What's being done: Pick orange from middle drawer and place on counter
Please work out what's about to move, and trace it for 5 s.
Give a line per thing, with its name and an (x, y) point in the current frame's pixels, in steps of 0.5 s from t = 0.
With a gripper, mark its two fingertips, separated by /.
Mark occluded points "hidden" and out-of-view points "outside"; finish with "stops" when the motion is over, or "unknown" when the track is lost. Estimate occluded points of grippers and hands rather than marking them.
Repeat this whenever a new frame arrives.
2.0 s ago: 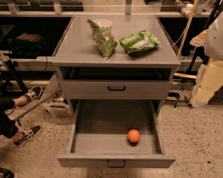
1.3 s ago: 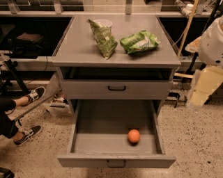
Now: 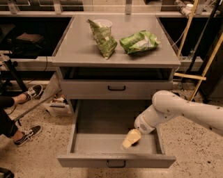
robot gripper: (123, 148)/(127, 135) (124, 139)/(128, 128) (122, 137)/(127, 128) (120, 135)/(125, 127) (123, 132)/(129, 126) (124, 137)/(129, 130) (126, 141)/(130, 134) (124, 143)/(129, 135) (124, 145)/(129, 136) (124, 143)/(128, 137) (124, 142)/(127, 138)

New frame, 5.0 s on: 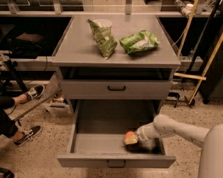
orange: (131, 138) (144, 128) (157, 115) (170, 100) (183, 86) (178, 84) (168, 75) (157, 66) (153, 63) (153, 61) (152, 57)
robot gripper: (124, 142)/(127, 138) (137, 131)/(139, 128) (149, 117)/(151, 115) (162, 102)/(163, 100) (174, 87)/(175, 86) (170, 86)/(171, 83) (160, 79)/(162, 74) (150, 71)/(152, 66) (146, 67)/(148, 63) (146, 66)/(148, 61) (145, 62)/(147, 58)

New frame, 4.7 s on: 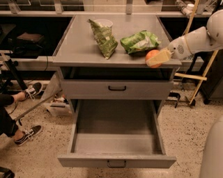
orange: (154, 59) (151, 56) (150, 55) (149, 55) (149, 52) (149, 49) (149, 49) (149, 49) (152, 50) (155, 50) (154, 51)
bright green chip bag: (140, 42) (140, 42) (140, 42) (140, 42) (138, 41) stops
robot gripper: (147, 64)/(149, 59) (144, 61)/(146, 57) (142, 60)/(144, 55) (141, 59)/(144, 55) (141, 56)/(143, 52) (141, 53)/(143, 49) (141, 53)/(143, 49) (140, 53)/(143, 49) (140, 53)/(144, 48) (139, 54)/(145, 47) (143, 48)/(149, 41)

